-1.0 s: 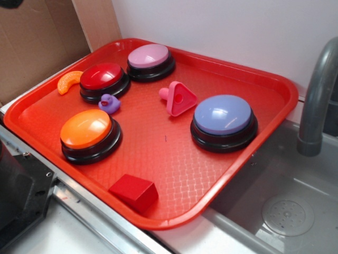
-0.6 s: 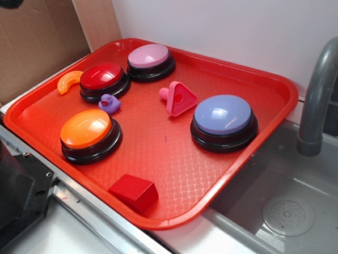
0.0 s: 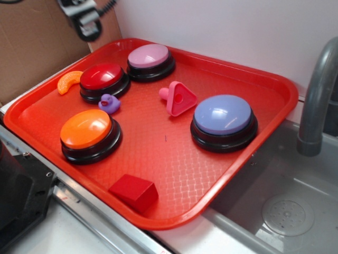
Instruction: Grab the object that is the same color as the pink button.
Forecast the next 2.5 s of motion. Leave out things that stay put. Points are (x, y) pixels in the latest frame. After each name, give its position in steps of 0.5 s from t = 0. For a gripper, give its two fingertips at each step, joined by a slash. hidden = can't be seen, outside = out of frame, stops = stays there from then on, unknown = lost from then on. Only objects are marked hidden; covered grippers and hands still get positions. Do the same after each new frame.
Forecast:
pink triangular toy screw: (178, 98) (178, 98) (178, 98) (179, 98) (177, 89) (168, 67)
robot's right gripper: (78, 14)/(95, 32) (140, 44)/(138, 66) (169, 79)/(154, 98) (183, 86)/(168, 108) (183, 93)/(174, 106) (164, 70)/(160, 82)

